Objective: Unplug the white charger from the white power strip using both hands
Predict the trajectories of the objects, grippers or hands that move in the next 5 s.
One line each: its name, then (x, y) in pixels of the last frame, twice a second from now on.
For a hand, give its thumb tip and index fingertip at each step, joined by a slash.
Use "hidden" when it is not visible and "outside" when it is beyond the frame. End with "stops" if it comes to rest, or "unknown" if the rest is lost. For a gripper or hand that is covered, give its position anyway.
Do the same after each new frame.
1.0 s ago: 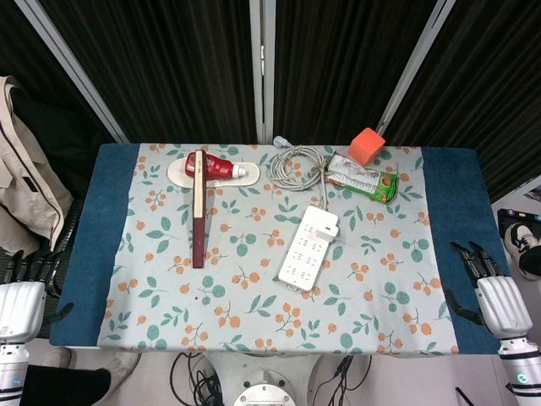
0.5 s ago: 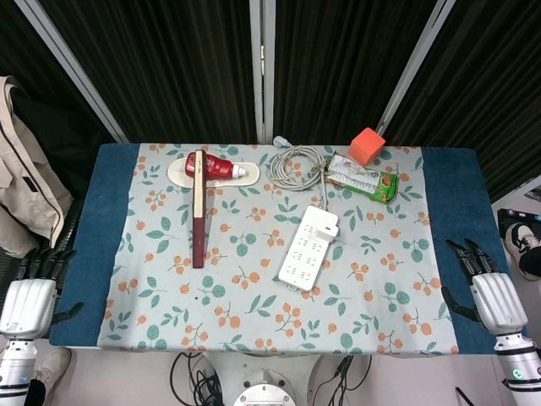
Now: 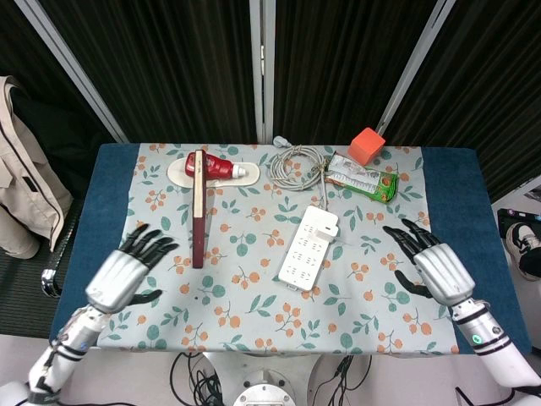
left robot hand: (161, 292)/(178, 245) (258, 309)/(294, 277) (276, 305)/(310, 277) (278, 304)/(311, 275) (277, 302)/(310, 274) (277, 303)/(309, 274) (277, 303)/(308, 273) (276, 304)/(308, 273) (277, 304)/(309, 272) (277, 303)/(308, 271) (271, 296)/(302, 262)
right robot hand: (396, 271)/(383, 228) (339, 252)/(316, 213) (330, 244)/(309, 209) (328, 242)/(308, 212) (326, 239)/(311, 219) (324, 239)/(314, 226) (324, 240)/(314, 229) (325, 240)/(316, 230) (327, 239)/(318, 228) (329, 237)/(320, 226) (338, 236)/(327, 222)

